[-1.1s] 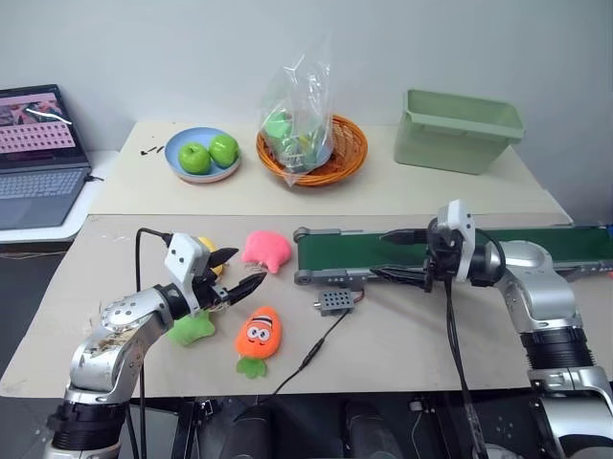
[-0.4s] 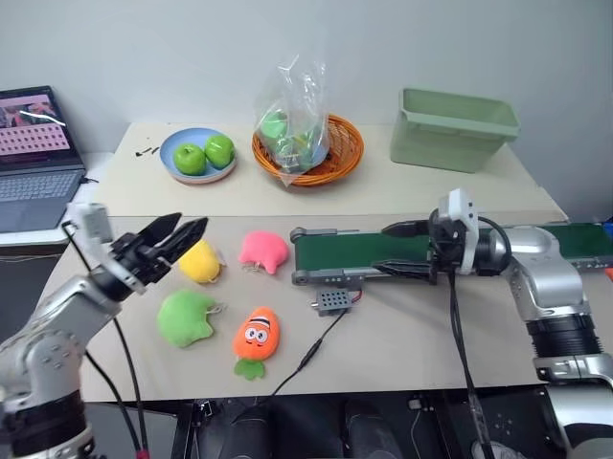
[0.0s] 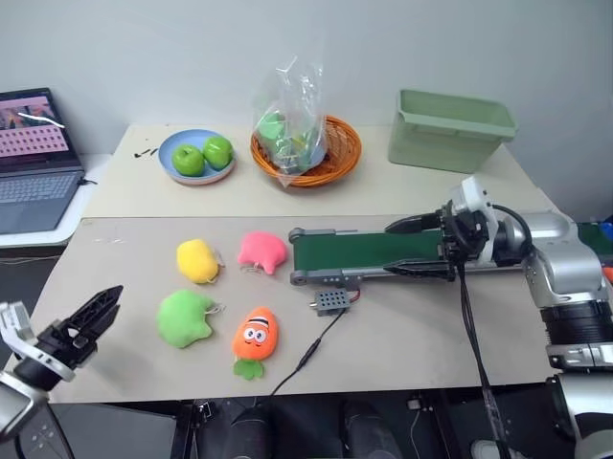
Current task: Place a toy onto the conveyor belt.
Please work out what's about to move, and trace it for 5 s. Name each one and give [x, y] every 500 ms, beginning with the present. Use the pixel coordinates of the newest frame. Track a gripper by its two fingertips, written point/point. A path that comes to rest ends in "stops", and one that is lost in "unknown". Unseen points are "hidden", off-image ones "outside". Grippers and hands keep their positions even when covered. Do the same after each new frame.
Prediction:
green plush toy: [188, 317] [188, 317] [191, 315] [196, 314] [205, 304] [227, 267] [280, 210] [314, 217] [339, 225] [337, 237] [358, 232]
left gripper: [123, 286]/[120, 305] [148, 302]/[149, 322] [167, 301]/[165, 320] [182, 293]/[179, 312] [198, 282]/[195, 299] [223, 253]/[219, 266] [281, 202]/[278, 212] [314, 211]/[318, 219] [339, 221]/[348, 228] [335, 223]/[343, 237] [332, 189]/[341, 222]
right gripper: [385, 229]/[382, 267] [390, 224]/[387, 260] [399, 223]/[393, 258] [405, 222]/[396, 257] [410, 223]/[399, 258] [408, 221]/[398, 257] [406, 219]/[396, 255] [408, 219]/[396, 255] [410, 218]/[396, 255] [415, 213]/[400, 251] [415, 208]/[401, 247]

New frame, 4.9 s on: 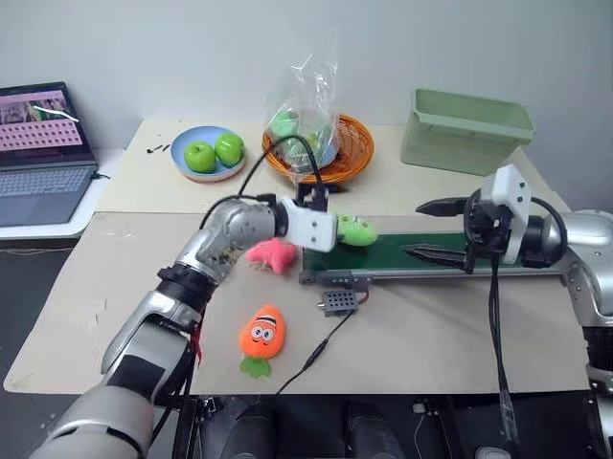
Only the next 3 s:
green plush toy: [351, 230] [389, 236] [442, 236] [497, 234] hidden hidden hidden
left gripper: [340, 189]/[346, 221] [302, 187]/[319, 225] [255, 205]/[276, 239] [262, 208]/[285, 241] [272, 209]/[294, 242] stops
right gripper: [416, 209]/[401, 248] [413, 204]/[400, 245] [409, 197]/[399, 238] [400, 194]/[391, 235] stops

